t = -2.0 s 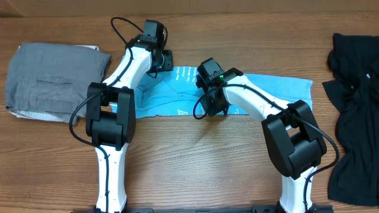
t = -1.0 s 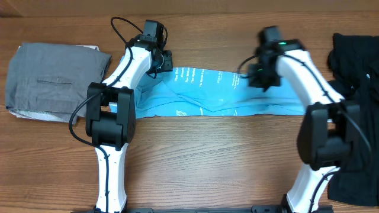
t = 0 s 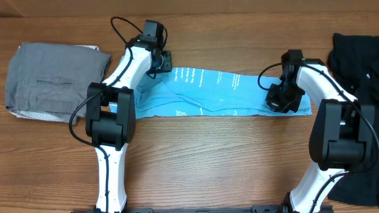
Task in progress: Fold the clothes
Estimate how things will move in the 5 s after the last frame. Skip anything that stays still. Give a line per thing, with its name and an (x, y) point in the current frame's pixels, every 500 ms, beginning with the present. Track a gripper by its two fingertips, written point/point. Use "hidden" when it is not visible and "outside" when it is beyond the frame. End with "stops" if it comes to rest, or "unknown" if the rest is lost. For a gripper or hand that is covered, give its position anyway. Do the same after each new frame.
light blue t-shirt: (203, 93) (203, 93) (203, 93) (203, 93) (204, 93) (211, 93) (203, 93) (193, 93) stops
robot's left gripper: (157, 68)/(167, 66) (143, 52)/(165, 49) (110, 46)/(139, 37) stops
robot's right gripper: (272, 109)/(275, 111) (292, 82)/(308, 91) (300, 96)/(314, 104) (294, 101)/(307, 109) (305, 104)/(305, 104) (319, 83)/(319, 83) (256, 76)/(256, 76) (223, 83)/(223, 83) (216, 83)/(217, 83) (208, 83)/(220, 83) (244, 82)/(256, 86)

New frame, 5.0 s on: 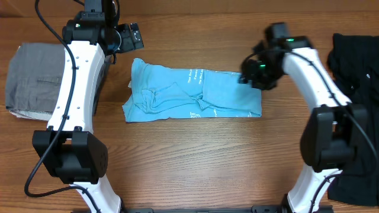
light blue t-shirt: (191, 93) (205, 93) (218, 93) (230, 93) stops
robot's right gripper: (240, 82)/(253, 86) (255, 87)/(267, 91) (257, 97)/(257, 97) (307, 82)/(307, 82) (298, 55)/(298, 55) (240, 68)/(240, 68) (209, 80)/(224, 78) (238, 76)/(238, 76) (218, 108)/(218, 108) (215, 93)/(215, 93) (216, 68)/(217, 68)

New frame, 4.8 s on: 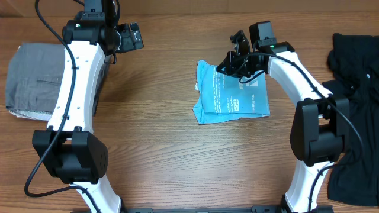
light blue t-shirt: (232, 93) (232, 93) (232, 93) (232, 93) (232, 93) (232, 93) (229, 91) (215, 87) (206, 85) stops
robot's left gripper: (109, 49)/(138, 39) (109, 49)/(138, 39) (109, 49)/(138, 39) (115, 38)/(143, 29) (199, 72)/(215, 72) (212, 116)/(216, 117) (196, 111)/(200, 112) (167, 82)/(174, 83) (167, 64)/(193, 65) (167, 78)/(192, 79) (166, 75)/(191, 78)
robot's right gripper: (217, 69)/(218, 69) (211, 75)/(213, 75) (253, 42)/(270, 49) (307, 40)/(331, 56) stops

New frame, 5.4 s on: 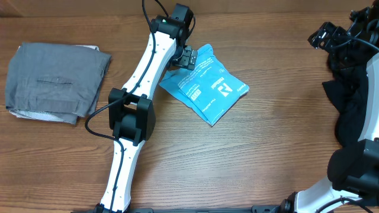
light blue t-shirt: (206, 85) (206, 85) (206, 85) (206, 85) (206, 85) (202, 80) (180, 62) (142, 42) (111, 36) (86, 39) (60, 42)
robot's left gripper: (163, 60)/(188, 65) (166, 69)/(191, 75) (167, 71)/(191, 77) (168, 72)/(191, 78) (182, 78)/(187, 79) (182, 77)/(183, 77) (166, 48)/(167, 48) (127, 22)/(128, 21) (83, 22)/(84, 21) (31, 33)/(32, 32) (28, 35)/(28, 34)

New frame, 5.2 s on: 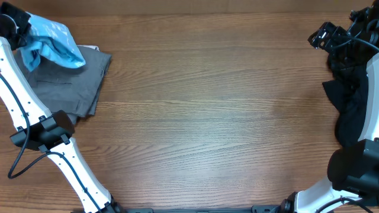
light blue t-shirt: (50, 43) (54, 34) (64, 49) (61, 57) (60, 65) stops
robot's left gripper: (25, 26)/(26, 25) (32, 19)/(32, 18) (42, 37)/(42, 37) (41, 62)/(41, 61) (29, 77)/(48, 53) (37, 66)/(37, 65) (40, 83)/(40, 83) (28, 22)/(28, 21) (50, 45)/(80, 21) (62, 43)/(92, 22) (63, 43)/(92, 22)

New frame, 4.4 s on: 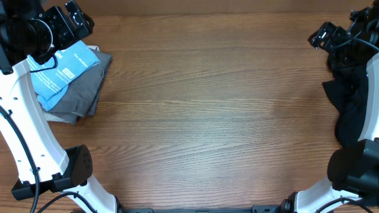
robot's right gripper: (309, 40)/(333, 56) (309, 40)/(333, 56) (309, 40)/(333, 56) (271, 38)/(305, 40) (339, 197)/outside (313, 188)/(355, 175) (287, 126)/(322, 118) (273, 118)/(303, 112) (264, 123)/(295, 117) stops

